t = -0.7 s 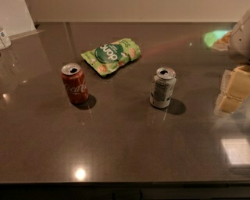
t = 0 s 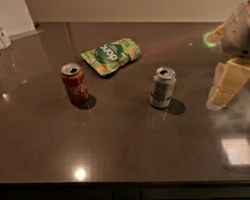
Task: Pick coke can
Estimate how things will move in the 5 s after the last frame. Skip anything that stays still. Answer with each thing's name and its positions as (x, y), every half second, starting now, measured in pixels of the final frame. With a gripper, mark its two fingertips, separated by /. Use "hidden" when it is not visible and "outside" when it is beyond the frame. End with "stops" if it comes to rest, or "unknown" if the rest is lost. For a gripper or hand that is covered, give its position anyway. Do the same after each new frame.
robot gripper: (212, 108)/(206, 40) (184, 100)/(180, 37) (157, 93)/(154, 35) (136, 89)/(134, 35) (118, 91)/(118, 39) (103, 94)/(106, 45) (92, 95)/(97, 48) (82, 97)/(89, 51) (76, 99)/(83, 55) (72, 98)/(78, 60) (70, 90)/(74, 70)

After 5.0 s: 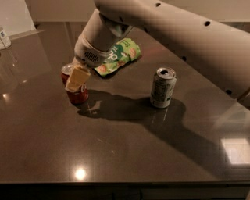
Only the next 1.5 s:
red Coke can: (75, 84) (74, 77) (72, 70) (71, 66)
robot gripper: (70, 90)/(74, 70) (69, 83)/(73, 63) (67, 76)/(72, 56) (67, 71)/(71, 51)

